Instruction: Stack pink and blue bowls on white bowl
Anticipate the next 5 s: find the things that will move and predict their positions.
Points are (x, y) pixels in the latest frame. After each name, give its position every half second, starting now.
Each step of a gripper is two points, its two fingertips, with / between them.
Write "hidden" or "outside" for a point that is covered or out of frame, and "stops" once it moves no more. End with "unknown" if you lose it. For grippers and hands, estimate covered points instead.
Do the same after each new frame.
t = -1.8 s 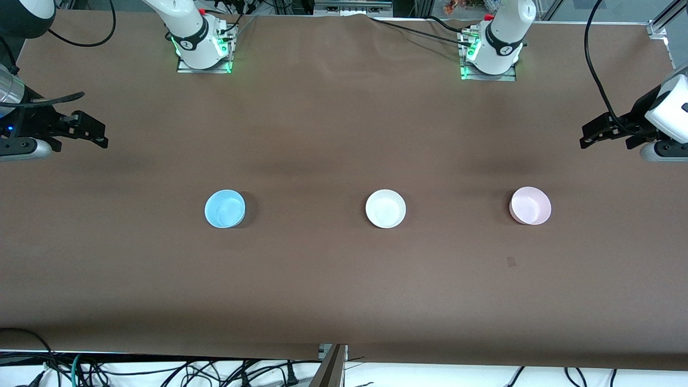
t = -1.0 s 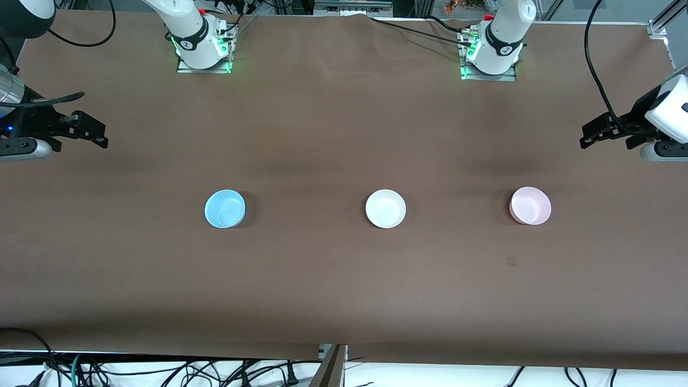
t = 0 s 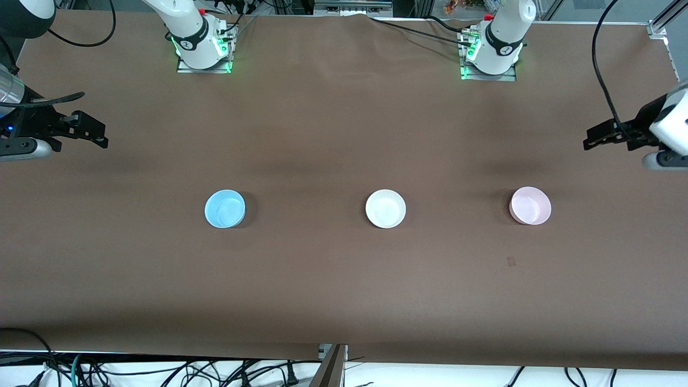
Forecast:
pink bowl: (530, 205) (530, 205) (530, 205) (530, 205) (532, 204) (534, 200) (532, 199) (487, 200) (424, 195) (393, 200) (385, 204)
robot's left gripper: (586, 145)/(626, 146) (565, 168)/(599, 171) (553, 195)/(584, 206) (541, 203)/(568, 217) (544, 208)/(556, 215) (549, 212)/(550, 212) (550, 210)/(551, 211) (514, 208)/(515, 208) (440, 192)/(441, 192) (412, 203)/(412, 203) (402, 204)/(403, 204)
robot's right gripper: (62, 148)/(105, 145) (62, 148)/(105, 145) (62, 148)/(105, 145) (62, 148)/(105, 145) (63, 148)/(105, 144) (63, 148)/(106, 144) (74, 158)/(115, 155) (98, 174)/(136, 170) (137, 189)/(170, 186) (179, 210)/(209, 207) (180, 212)/(210, 211)

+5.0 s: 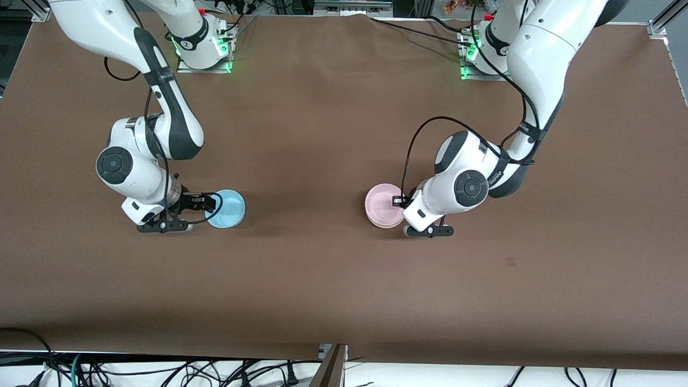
blue bowl: (225, 209) (225, 209) (225, 209) (225, 210) (227, 213) (241, 217) (281, 216) (339, 208) (373, 209) (382, 209) (387, 208)
robot's left gripper: (402, 204)/(403, 204) (404, 205)/(405, 205) (404, 205)/(405, 205) (400, 206)/(411, 207) (418, 203)/(449, 203) (484, 191)/(521, 188) (556, 159)/(601, 156) (590, 148)/(635, 146) (582, 140)/(625, 139) stops
robot's right gripper: (180, 211)/(210, 210) (186, 212)/(214, 212) (193, 211)/(216, 211) (204, 212)/(212, 212) (207, 213)/(208, 213) (213, 217)/(214, 217) (264, 211)/(265, 211) (325, 198)/(325, 199) (358, 199)/(359, 199) (372, 200)/(372, 201) (372, 200)/(372, 200)

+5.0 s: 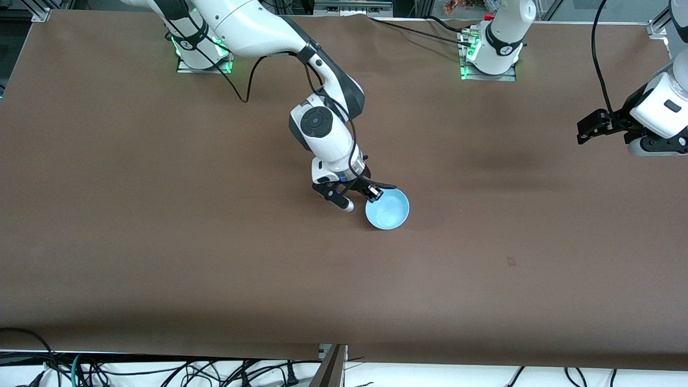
robot's right gripper: (372, 200)/(372, 200) (372, 198)/(372, 199) (370, 196)/(370, 197) (369, 194)/(370, 195) (369, 195)/(370, 196) (363, 189)/(379, 198) (336, 190)/(360, 207) (249, 172)/(281, 188) (168, 140)/(209, 144) (123, 131)/(163, 130) (112, 139)/(151, 139)

